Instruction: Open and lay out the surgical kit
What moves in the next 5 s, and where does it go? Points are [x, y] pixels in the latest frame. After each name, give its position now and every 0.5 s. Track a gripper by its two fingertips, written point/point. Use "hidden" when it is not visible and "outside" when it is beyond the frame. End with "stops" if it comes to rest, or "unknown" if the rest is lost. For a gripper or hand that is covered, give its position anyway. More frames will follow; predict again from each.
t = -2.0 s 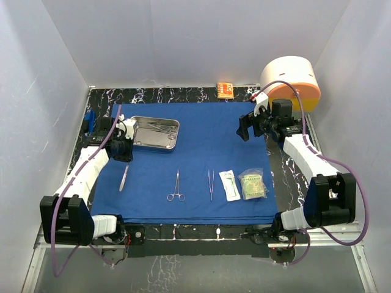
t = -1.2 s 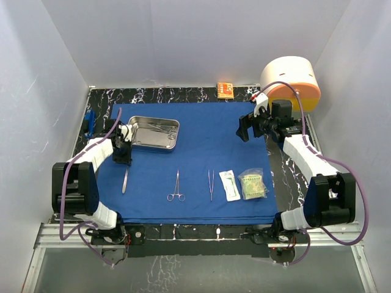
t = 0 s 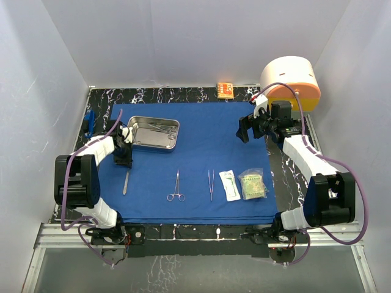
robot's left gripper: [130, 166]/[132, 166] [130, 166]/[132, 166] [130, 166]/[133, 166] [124, 161]/[137, 161] [120, 148]/[139, 149] [126, 125]/[143, 125] [149, 130]/[163, 129] [157, 132]/[170, 134] [160, 132]/[172, 137] [149, 138]/[160, 143] [135, 133]/[146, 136]

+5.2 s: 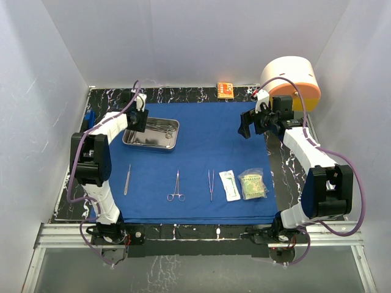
robot's left gripper: [133, 128]/[143, 130] [136, 131]/[144, 132] [137, 134]/[147, 137] [141, 120]/[152, 122] [160, 128]/[172, 131] [158, 130]/[169, 133] [153, 136]/[163, 140] [145, 136]/[155, 140] [146, 123]/[157, 126] [142, 126]/[152, 126] [143, 126]/[152, 126]
robot's right gripper: [238, 131]/[256, 122] [237, 132]/[253, 124] [235, 141]/[250, 132] stops

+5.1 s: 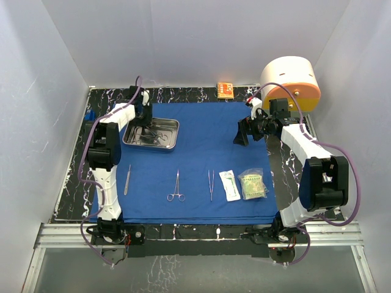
large steel scissors: [155, 134] [150, 137] [147, 138] [144, 137] [144, 137] stops
robot's left gripper: [144, 126]/[150, 126] [143, 128]/[146, 128] [141, 128]/[143, 128] [138, 127]/[140, 127] [138, 126]/[139, 126] [137, 123]/[138, 123] [136, 121]/[137, 120] [135, 115]/[136, 114] [136, 124]/[144, 122] [139, 124]/[146, 123] [142, 124]/[145, 123]

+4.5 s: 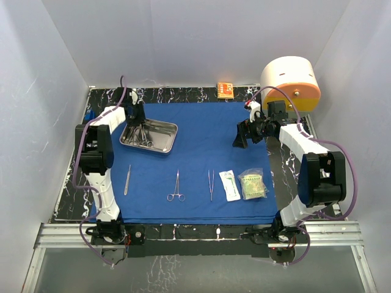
large steel scissors: [144, 134] [143, 134] [142, 134] [146, 130] [147, 121] [157, 162] [156, 189] stops
robot's left gripper: [139, 124]/[146, 123] [142, 124]/[145, 123] [142, 121]/[144, 121] [146, 115]/[147, 115] [149, 104]/[150, 104] [163, 142]/[164, 142] [162, 171]/[164, 171] stops
robot's right gripper: [233, 144]/[246, 137] [233, 145]/[246, 138] [233, 146]/[246, 138] [232, 146]/[246, 138] [233, 145]/[246, 138] [236, 142]/[251, 133] [248, 137]/[265, 129] [247, 136]/[262, 127] stops

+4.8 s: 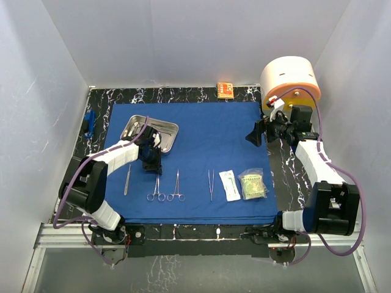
robot's left gripper: [160, 173]/[162, 173] [160, 173]/[162, 173] [160, 173]/[162, 173] [160, 173]/[162, 173] [160, 173]/[163, 172] [158, 171]/[163, 171] [154, 155]/[165, 156] [138, 137]/[156, 137] [128, 126]/[150, 127] [134, 129]/[153, 131] [140, 129]/[156, 131]
robot's right gripper: [246, 137]/[261, 128] [246, 137]/[261, 128] [246, 137]/[261, 128] [245, 137]/[260, 128] [245, 137]/[260, 128] [245, 137]/[260, 128] [246, 134]/[261, 126] [241, 127]/[257, 118] [247, 123]/[265, 116] [250, 125]/[270, 116] [246, 130]/[263, 120]

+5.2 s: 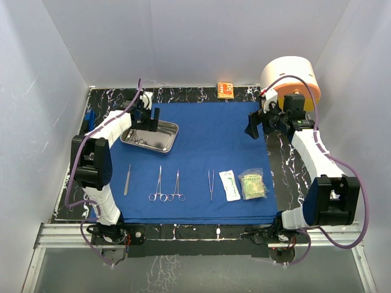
robot's left gripper: [141, 128]/[156, 130] [149, 132]/[162, 140] [152, 136]/[161, 148] [150, 135]/[158, 150] [152, 133]/[162, 143] [151, 130]/[160, 135] [132, 127]/[143, 129] [133, 131]/[142, 132] [134, 131]/[141, 132] [138, 130]/[143, 131] [141, 130]/[145, 131]
robot's right gripper: [245, 130]/[262, 120] [243, 135]/[259, 125] [242, 136]/[257, 126] [242, 136]/[257, 126] [242, 137]/[257, 127] [242, 137]/[257, 128] [242, 138]/[256, 129] stops

